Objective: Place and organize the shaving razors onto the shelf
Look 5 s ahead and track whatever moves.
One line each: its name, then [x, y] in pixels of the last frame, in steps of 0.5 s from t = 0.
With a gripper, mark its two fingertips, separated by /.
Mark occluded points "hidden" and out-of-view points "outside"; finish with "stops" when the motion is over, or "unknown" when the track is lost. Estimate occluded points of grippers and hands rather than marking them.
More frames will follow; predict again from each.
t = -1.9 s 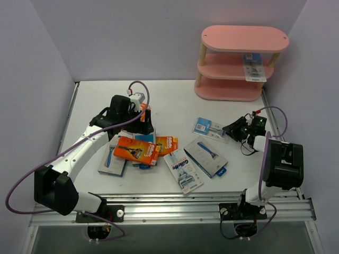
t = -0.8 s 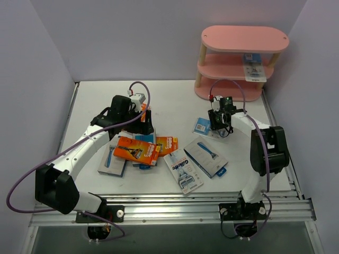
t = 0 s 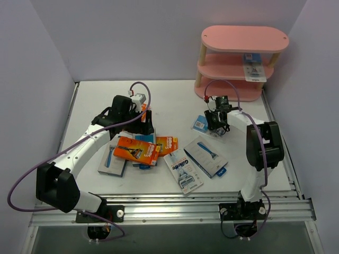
clear and blue razor blister pack: [209, 129] [204, 125] [201, 122] [199, 120] [191, 113] [179, 112] [175, 112] [160, 100] [166, 93] [172, 97] [176, 99]
robot's left gripper: [139, 128]/[154, 131] [139, 128]/[154, 131] [139, 129]/[154, 131] [138, 128]/[153, 128] [154, 115]/[165, 110] [167, 109]/[175, 103] [171, 105]/[172, 105] [154, 91]/[154, 90] [159, 88]/[159, 87] [164, 93]/[163, 92] [165, 97]/[163, 90]
robot's right gripper: [209, 128]/[213, 127] [203, 124]/[204, 124] [200, 118]/[200, 118] [198, 119]/[199, 119] [191, 107]/[191, 107] [178, 110]/[179, 110] [178, 113]/[182, 113] [185, 122]/[189, 126] [181, 113]/[183, 118] [178, 113]/[179, 116] [178, 113]/[178, 113]

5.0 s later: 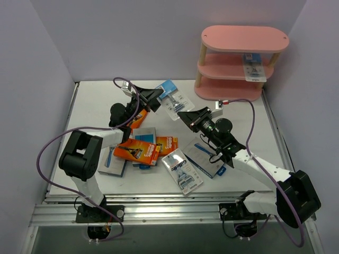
clear and blue razor blister pack: [175, 99] [193, 95] [211, 88] [226, 77] [231, 69] [233, 64] [236, 64] stops
robot's left gripper: [165, 97]/[163, 90] [151, 97]/[156, 90] [131, 112]/[142, 106] [135, 117]/[148, 114] [135, 118]/[148, 115] [136, 118]/[148, 116] stops
robot's right gripper: [178, 113]/[178, 113] [186, 109]/[186, 109] [214, 101]/[214, 101] [227, 88]/[227, 88] [230, 78]/[230, 78] [229, 72]/[229, 72] [232, 73]/[232, 73] [236, 74]/[236, 74] [235, 73]/[237, 79] [238, 73]/[241, 81] [240, 69]/[242, 77]

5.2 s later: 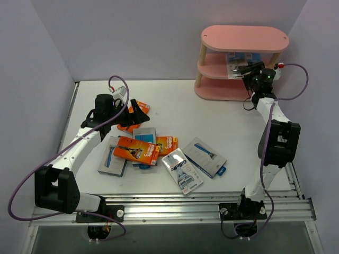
robot's left gripper: [137, 121]/[149, 118] [138, 121]/[150, 118] [138, 122]/[150, 119] [138, 122]/[151, 119] [137, 123]/[150, 120] [128, 120]/[142, 118] [114, 118]/[131, 115] [109, 118]/[126, 115] stops
robot's right gripper: [240, 67]/[243, 75] [239, 69]/[242, 76] [239, 70]/[241, 77] [237, 69]/[242, 80] [238, 73]/[243, 84] [181, 115]/[190, 119] [151, 140]/[162, 137] [155, 149]/[166, 144] [169, 161]/[183, 155] [169, 176]/[185, 167] [171, 175]/[186, 166]

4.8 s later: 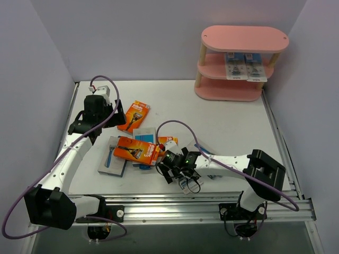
Gillette razor blister pack: [182, 171] [187, 169] [193, 168] [194, 168] [194, 168] [196, 167] [199, 166] [194, 164] [183, 160] [173, 135] [169, 113]
grey razor box with blue hang tab: [205, 158] [205, 157] [208, 155] [209, 155] [210, 154] [210, 153] [213, 151] stops
robot's left gripper: [108, 120]/[126, 117] [109, 120]/[127, 117] [109, 119]/[127, 116] [111, 120]/[128, 117] [113, 120]/[130, 118] [114, 121]/[131, 119] [115, 121]/[132, 119] [116, 121]/[132, 119] [117, 121]/[133, 119] [138, 115]/[146, 114] [144, 114]/[147, 114]
robot's right gripper: [170, 176]/[186, 167] [175, 171]/[185, 166] [181, 164]/[181, 164] [177, 169]/[189, 163] [182, 176]/[194, 170] [186, 175]/[195, 171] [193, 172]/[195, 172] [189, 169]/[189, 168] [169, 157]/[169, 156] [174, 134]/[174, 134] [176, 109]/[176, 109]

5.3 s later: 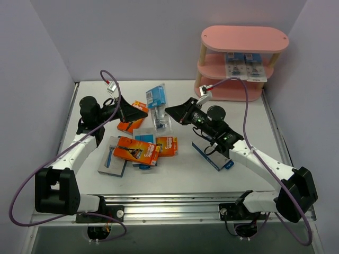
Gillette razor blister pack: [159, 110] [150, 111] [149, 111] [148, 111] [142, 109] [141, 108] [140, 108] [140, 108] [140, 108] [141, 108] [150, 108]
robot's left gripper: [145, 113]/[147, 114] [145, 113]/[147, 114] [144, 112]/[144, 112] [144, 111]/[144, 111] [137, 110]/[137, 109] [135, 109]/[135, 108] [135, 109]/[135, 109] [135, 110]/[135, 109] [136, 110]/[135, 109] [136, 110]/[136, 109] [139, 113]/[136, 108]
robot's right gripper: [166, 109]/[166, 109] [160, 111]/[160, 111] [159, 112]/[159, 112] [160, 113]/[163, 114] [156, 124]/[161, 124] [145, 136]/[150, 136] [143, 131]/[146, 131] [143, 126]/[145, 127] [143, 126]/[144, 126] [144, 125]/[144, 125] [149, 125]/[149, 125]

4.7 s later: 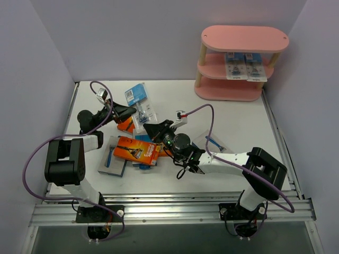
Gillette razor blister pack: [141, 108] [159, 107] [189, 104] [214, 98] [220, 86] [221, 75] [221, 69] [218, 64] [216, 63] stops
robot's left gripper: [137, 110]/[136, 109] [139, 114]/[136, 107] [139, 117]/[137, 109] [138, 117]/[138, 111] [138, 118]/[138, 111] [138, 117]/[138, 111] [138, 115]/[137, 109] stops
robot's right gripper: [145, 124]/[145, 124] [160, 122]/[160, 122] [190, 119]/[190, 119] [212, 112]/[212, 112] [218, 99]/[218, 99] [220, 85]/[220, 85] [219, 80]/[219, 80] [215, 74]/[215, 74] [213, 75]/[213, 75] [213, 74]/[213, 74] [215, 70]/[216, 71]

